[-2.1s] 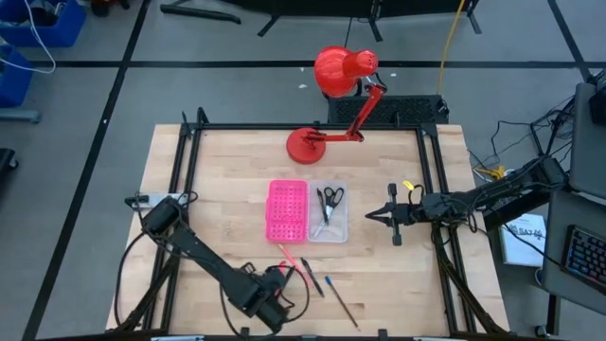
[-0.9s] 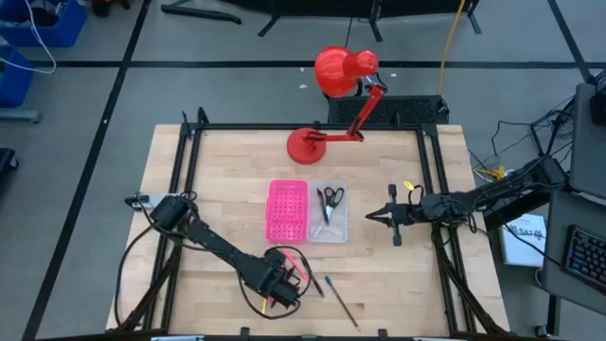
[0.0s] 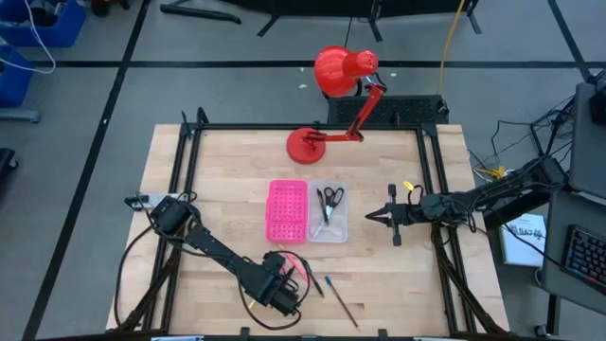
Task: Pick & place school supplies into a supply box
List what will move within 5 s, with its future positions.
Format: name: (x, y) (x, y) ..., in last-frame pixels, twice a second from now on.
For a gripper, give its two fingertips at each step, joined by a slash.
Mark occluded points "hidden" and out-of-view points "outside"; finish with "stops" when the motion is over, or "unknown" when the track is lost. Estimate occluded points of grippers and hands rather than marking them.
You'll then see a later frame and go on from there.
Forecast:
yellow pen: (261, 289) (263, 277) (265, 268) (265, 268) (265, 268) (265, 268) (263, 269) (264, 272) (267, 277) (268, 281) (273, 277)
robot's left gripper: (265, 276)/(267, 277) (275, 261)/(276, 261) (294, 232)/(295, 233) (259, 260)/(270, 266) (261, 249)/(273, 257) (262, 256)/(268, 260) (267, 256)/(269, 258) (274, 257)/(274, 257) (271, 259)/(274, 261) (273, 269)/(274, 270) (277, 259)/(277, 259)

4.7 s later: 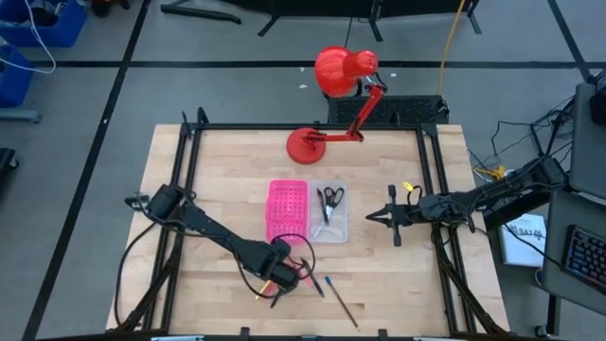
yellow pen: (269, 282) (276, 274) (326, 213) (329, 217) (332, 219) (332, 216) (332, 216) (329, 216) stops
robot's left gripper: (273, 267)/(273, 267) (283, 256)/(283, 256) (329, 198)/(329, 198) (332, 201)/(332, 201) (330, 205)/(335, 207) (329, 198)/(338, 202) (326, 196)/(335, 201) (327, 197)/(336, 203) (321, 198)/(330, 205) (320, 200)/(329, 207) (324, 197)/(333, 204)
robot's right gripper: (366, 216)/(366, 216) (366, 216)/(366, 216) (366, 216)/(366, 216) (366, 216)/(366, 216) (366, 216)/(366, 216) (366, 217)/(366, 217) (366, 221)/(366, 221) (345, 214)/(345, 214) (334, 213)/(334, 213) (334, 208)/(334, 208) (333, 201)/(333, 201)

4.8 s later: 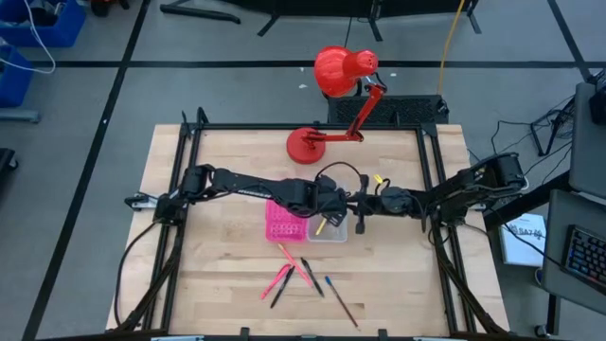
robot's left gripper: (322, 197)/(331, 203) (324, 197)/(333, 204) (324, 199)/(333, 206) (331, 201)/(339, 209) (324, 213)/(332, 222) (316, 225)/(317, 225) (289, 217)/(289, 217) (283, 209)/(283, 209) (278, 203)/(278, 204) stops
robot's right gripper: (335, 200)/(335, 200) (334, 201)/(334, 201) (335, 203)/(335, 203) (335, 208)/(335, 208) (338, 208)/(338, 208) (347, 213)/(347, 213) (345, 215)/(345, 215) (346, 212)/(346, 212) (338, 219)/(336, 216) (337, 223)/(332, 216) (338, 222)/(336, 219)

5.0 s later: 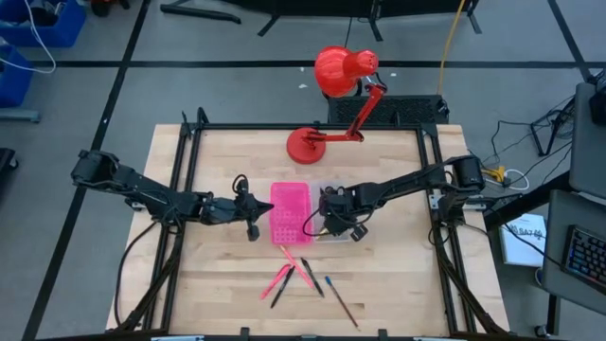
yellow pen: (329, 226) (333, 220) (335, 216) (332, 218) (328, 218) (328, 212) stops
robot's left gripper: (275, 205)/(275, 206) (275, 205)/(275, 206) (275, 205)/(275, 206) (275, 205)/(275, 206) (274, 205)/(275, 206) (276, 208)/(276, 209) (277, 208)/(277, 208) (277, 206)/(277, 207) (282, 200)/(282, 200) (278, 222)/(278, 222) (276, 267)/(276, 268)
robot's right gripper: (338, 222)/(336, 219) (342, 214)/(340, 213) (338, 208)/(336, 208) (331, 206)/(330, 206) (325, 210)/(324, 209) (327, 202)/(326, 202) (331, 200)/(324, 199) (334, 203)/(332, 199) (353, 224)/(353, 224) (360, 223)/(360, 223) (360, 220)/(360, 220)

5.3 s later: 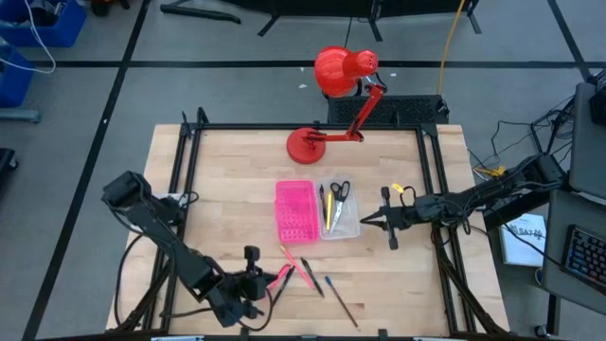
robot's left gripper: (279, 277)/(279, 277) (281, 276)/(281, 287) (284, 284)/(286, 296) (276, 282)/(280, 294) (276, 278)/(281, 289) (272, 271)/(277, 281) (272, 272)/(276, 279) (275, 276)/(276, 279) (277, 277)/(277, 277) (279, 274)/(282, 281) (277, 266)/(281, 275)

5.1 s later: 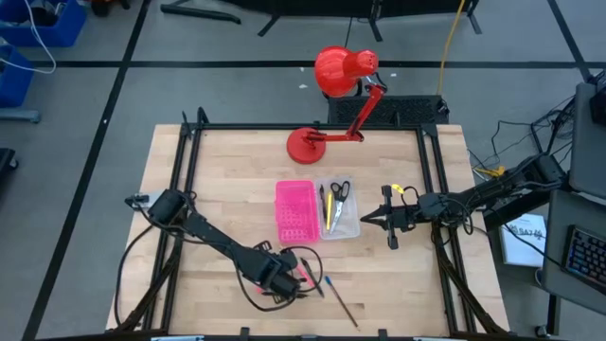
pink pen: (277, 282) hidden hidden (277, 277) (277, 277) (277, 277) (277, 277) (278, 277) (283, 270) (305, 231) (326, 192)
robot's left gripper: (277, 267)/(281, 276) (282, 274)/(283, 276) (288, 274)/(288, 275) (291, 262)/(291, 262) (277, 244)/(277, 244) (271, 227)/(272, 229) stops
robot's right gripper: (360, 218)/(360, 218) (360, 218)/(360, 218) (360, 218)/(360, 218) (360, 220)/(360, 220) (344, 248)/(344, 248) (314, 279)/(311, 273) (293, 279)/(287, 269) (285, 279)/(281, 271) (289, 279)/(285, 273) (294, 270)/(293, 269) (317, 197)/(315, 196)

